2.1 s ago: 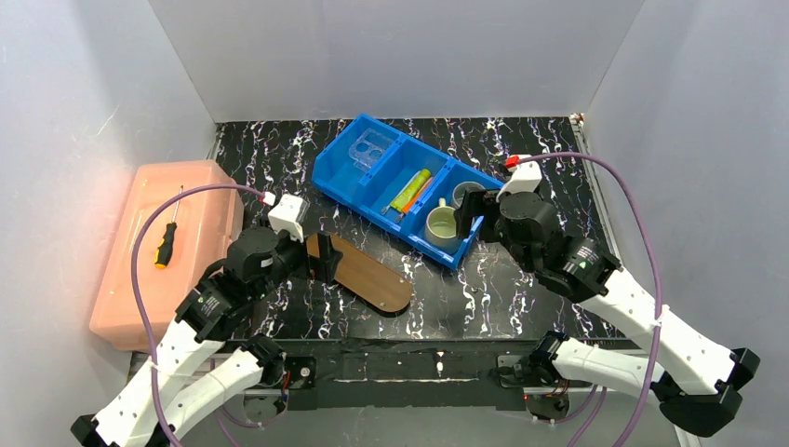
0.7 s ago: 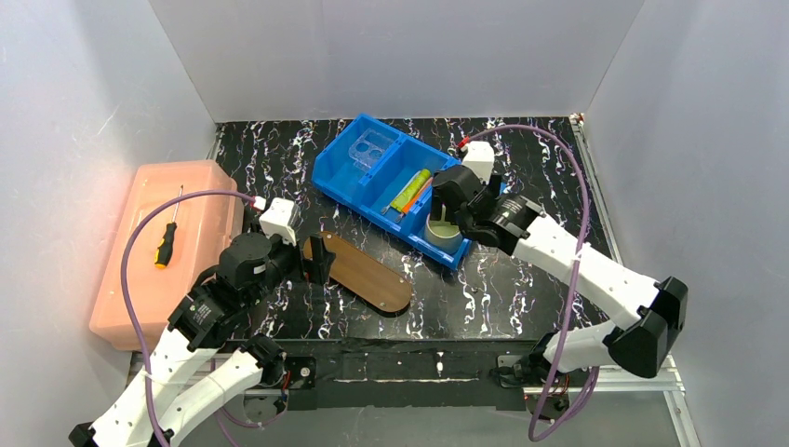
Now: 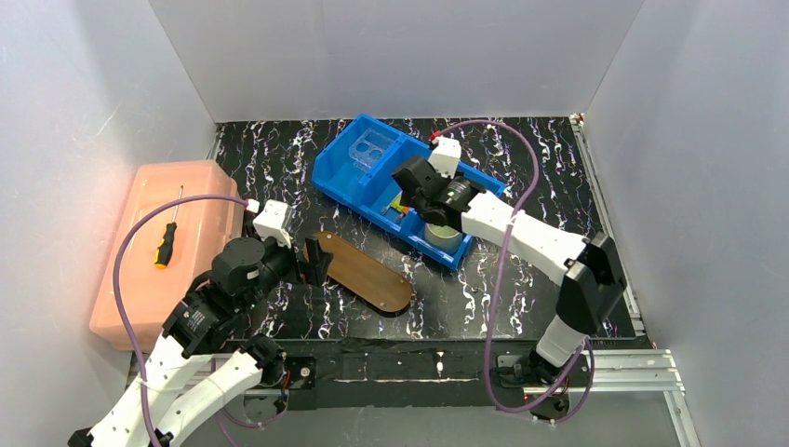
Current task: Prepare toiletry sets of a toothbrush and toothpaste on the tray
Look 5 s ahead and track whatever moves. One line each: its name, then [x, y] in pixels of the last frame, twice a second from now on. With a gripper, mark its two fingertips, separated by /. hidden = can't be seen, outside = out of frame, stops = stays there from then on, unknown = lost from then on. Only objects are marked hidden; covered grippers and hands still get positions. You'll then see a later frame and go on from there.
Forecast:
light green mug: [443, 226] [443, 226] [443, 226] [443, 226] [445, 225] [450, 218] [456, 206] stops
grey mug: hidden [467, 199] [467, 199] [467, 199] [468, 196] [466, 185] [463, 173] stops
clear plastic holder: [369, 149] [369, 149] [369, 149] [369, 149] [366, 151] [356, 160] [349, 170] [348, 176] stops
robot's right gripper: [412, 193]/[440, 200] [409, 194]/[433, 202] [416, 197]/[434, 204] [415, 202]/[428, 207] [417, 202]/[429, 206] [420, 198]/[432, 199] [425, 194]/[437, 192] [427, 197]/[438, 195] [424, 195]/[443, 192] [432, 209]/[454, 205] [433, 243]/[455, 237]

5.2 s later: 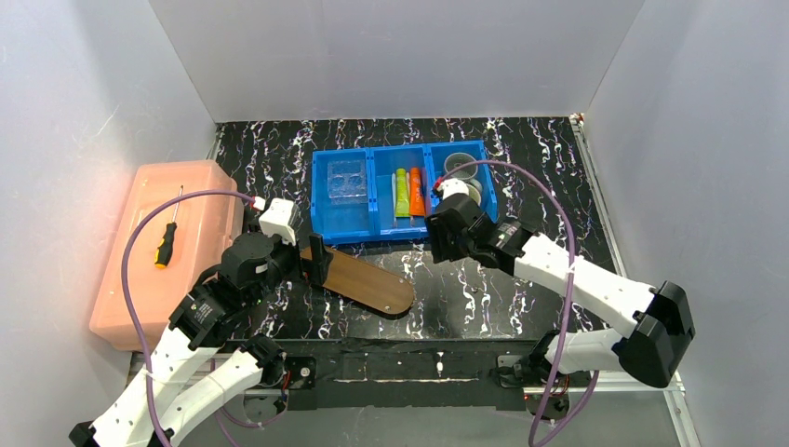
oval wooden tray: [356, 280] [356, 280] [356, 280] [356, 280] [356, 280] [357, 286] [366, 296] [383, 302] [397, 301] stops
robot's left gripper: [295, 242]/[332, 254] [295, 242]/[332, 254] [295, 242]/[331, 254] [295, 243]/[331, 254] [295, 243]/[332, 254] [295, 243]/[332, 254] [295, 243]/[332, 254] [296, 243]/[332, 254] [297, 243]/[333, 255] [301, 255]/[337, 261] [312, 284]/[346, 283]
robot's right gripper: [431, 250]/[453, 243] [418, 284]/[438, 275] [410, 293]/[429, 286] [409, 298]/[427, 292] [410, 297]/[427, 291] [417, 293]/[433, 287] [433, 290]/[448, 285] [449, 287]/[464, 282] [467, 287]/[482, 283] [468, 284]/[485, 280] [461, 286]/[479, 283]

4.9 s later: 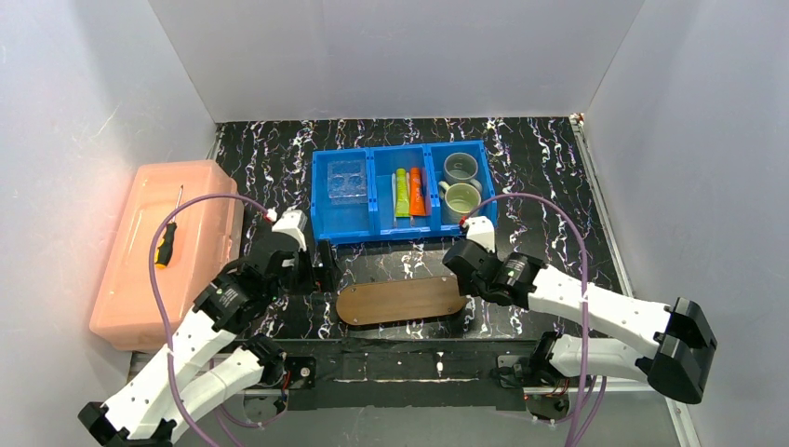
robot's left gripper: [307, 273]/[342, 274] [318, 301]/[352, 297] [330, 313]/[362, 307] [336, 312]/[367, 306] [337, 313]/[369, 306] [341, 307]/[372, 301] [342, 301]/[374, 296] [341, 297]/[374, 292] [333, 284]/[367, 282] [321, 256]/[357, 260] [317, 250]/[350, 264]
robot's right gripper: [464, 281]/[482, 278] [457, 289]/[477, 286] [449, 293]/[478, 289] [442, 289]/[474, 286] [440, 289]/[471, 287] [437, 292]/[467, 289] [438, 294]/[467, 291] [441, 294]/[471, 291] [445, 269]/[479, 265] [442, 229]/[474, 224] [455, 198]/[471, 196]

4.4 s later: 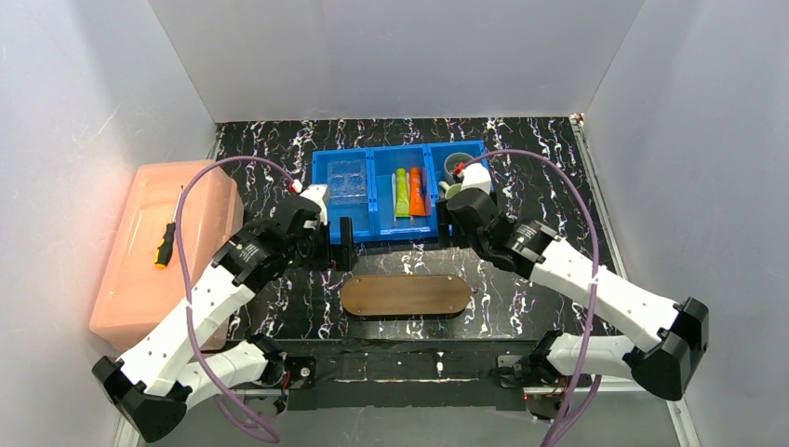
light green mug: [461, 202] [461, 202] [461, 202] [461, 202] [461, 202] [461, 202] [461, 202] [463, 200] [453, 202] [428, 212] [392, 255]
robot's left gripper: [321, 256]/[357, 260] [317, 251]/[350, 264] [321, 261]/[352, 278] [321, 261]/[352, 277] [321, 261]/[351, 278] [321, 261]/[352, 277] [320, 260]/[351, 277] [319, 259]/[350, 276] [314, 257]/[347, 273] [295, 251]/[331, 264] [260, 249]/[300, 256]
robot's right gripper: [442, 228]/[474, 223] [455, 198]/[471, 196] [452, 197]/[466, 195] [446, 203]/[461, 201] [444, 204]/[458, 202] [443, 206]/[448, 205] [444, 204]/[448, 203] [451, 190]/[455, 189] [449, 189]/[454, 187] [406, 223]/[410, 220] [381, 275]/[382, 270]

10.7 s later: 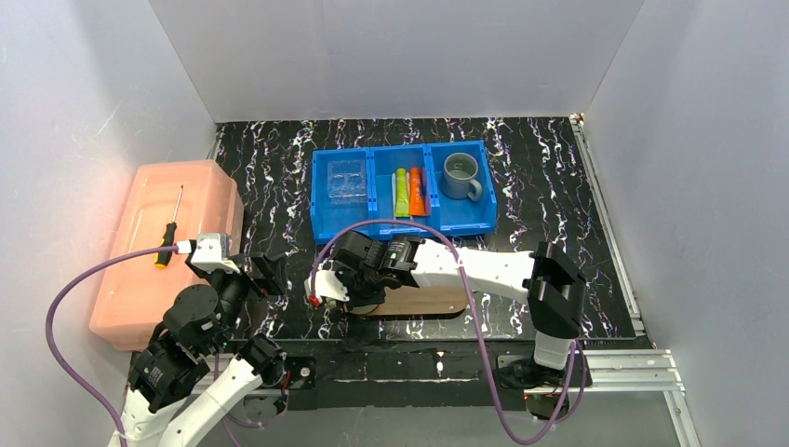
robot's right gripper: [359, 305]/[358, 301] [356, 301]/[353, 286] [360, 269]/[360, 244] [378, 225]/[390, 200] [386, 193]/[406, 173] [425, 162]/[448, 148] [443, 164]/[463, 155] [441, 166]/[457, 160] [442, 173]/[453, 169] stops

